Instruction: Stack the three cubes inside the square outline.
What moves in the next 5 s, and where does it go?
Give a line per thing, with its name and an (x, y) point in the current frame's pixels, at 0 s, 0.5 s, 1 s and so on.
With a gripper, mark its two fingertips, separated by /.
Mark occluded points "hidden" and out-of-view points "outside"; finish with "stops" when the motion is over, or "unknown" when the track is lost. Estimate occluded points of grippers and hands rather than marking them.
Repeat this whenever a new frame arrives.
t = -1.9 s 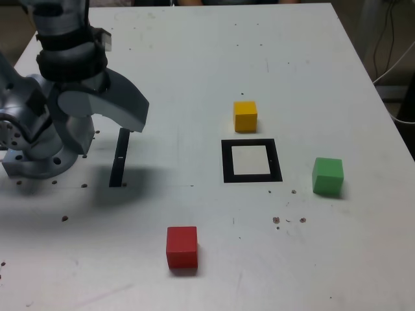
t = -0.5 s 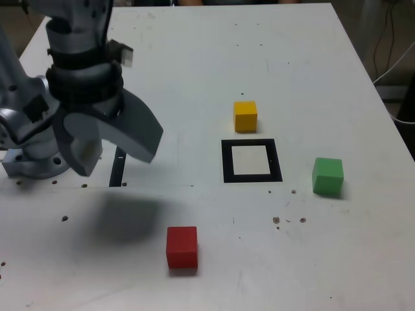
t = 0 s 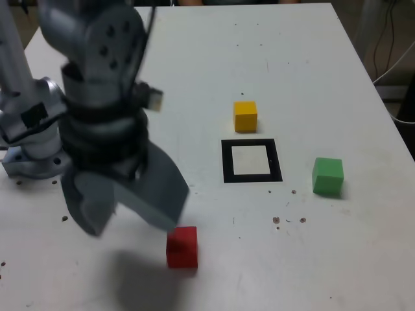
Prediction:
red cube: (182, 247) (182, 247) (182, 247) (182, 247) (177, 246) (176, 242) stops
gripper: (178, 234)/(106, 216) (205, 250)/(134, 243) (219, 244)/(151, 247) (211, 268)/(156, 268) (186, 266)/(155, 265) (179, 238)/(165, 238) (192, 189)/(170, 187) (214, 224)/(145, 211) (218, 244)/(145, 232) (215, 262)/(144, 250) (207, 272)/(159, 265)

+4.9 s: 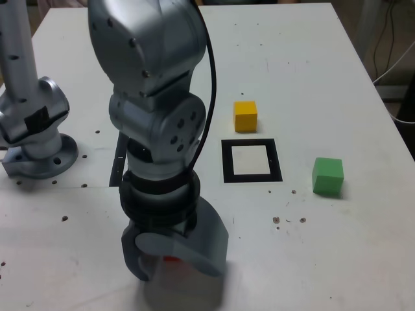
red cube: (177, 240) (178, 239) (187, 218) (203, 186) (226, 153) (239, 146) (248, 150) (247, 153) (247, 156) stops
gripper: (215, 276)/(158, 267) (193, 255)/(169, 254) (173, 247)/(172, 247) (193, 203)/(193, 203) (222, 155)/(222, 155) (233, 159)/(233, 159) (239, 161)/(239, 161) (255, 167)/(243, 168) (287, 165)/(234, 168) (282, 145)/(225, 150) (265, 114)/(208, 119)

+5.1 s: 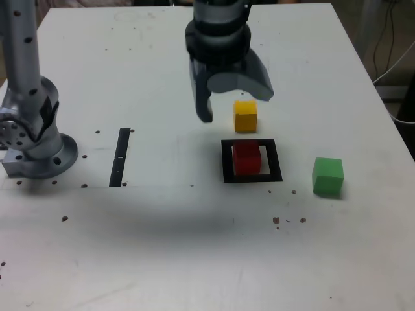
yellow cube: (245, 117) (245, 117) (245, 117) (245, 117) (246, 117) (244, 114) (240, 116) (231, 125) (236, 131) (243, 137) (245, 138)
gripper: (265, 107)/(210, 111) (267, 108)/(217, 109) (265, 127)/(223, 127) (264, 125)/(231, 125) (261, 121)/(234, 120) (248, 119)/(237, 120) (239, 97)/(228, 98) (235, 121)/(221, 121) (241, 134)/(227, 134) (246, 142)/(233, 143) (249, 141)/(235, 142)

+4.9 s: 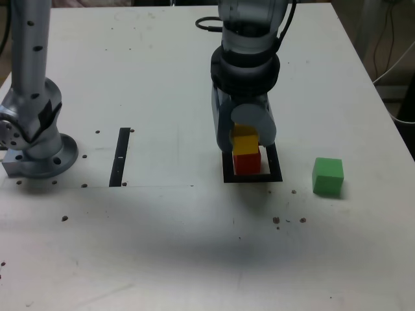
green cube: (328, 176) (328, 176) (328, 176) (328, 176) (328, 176) (328, 176) (328, 176) (328, 176) (328, 176) (328, 176) (310, 148)
gripper: (249, 140)/(235, 141) (258, 143)/(237, 144) (291, 138)/(233, 141) (280, 124)/(221, 127) (299, 105)/(231, 105) (353, 161)/(281, 149) (358, 154)/(294, 144) (355, 173)/(298, 162) (339, 183)/(305, 176) (332, 183)/(313, 180) (320, 180)/(315, 179)

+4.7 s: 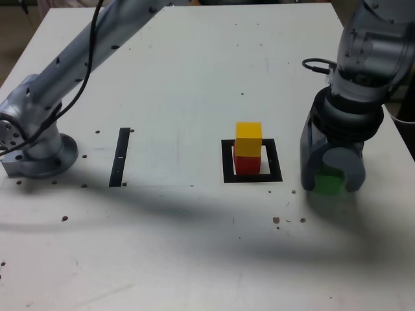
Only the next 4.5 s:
green cube: (328, 176) (298, 129) (267, 82) (256, 85) (250, 101) (248, 110) (249, 115) (248, 118) stops
gripper: (327, 182)/(317, 181) (313, 175)/(309, 175) (274, 92)/(270, 92) (240, 96)/(236, 96) (244, 107)/(238, 107) (245, 116)/(240, 116) (250, 123)/(243, 123) (251, 126)/(238, 126) (296, 124)/(233, 125) (284, 96)/(219, 101)

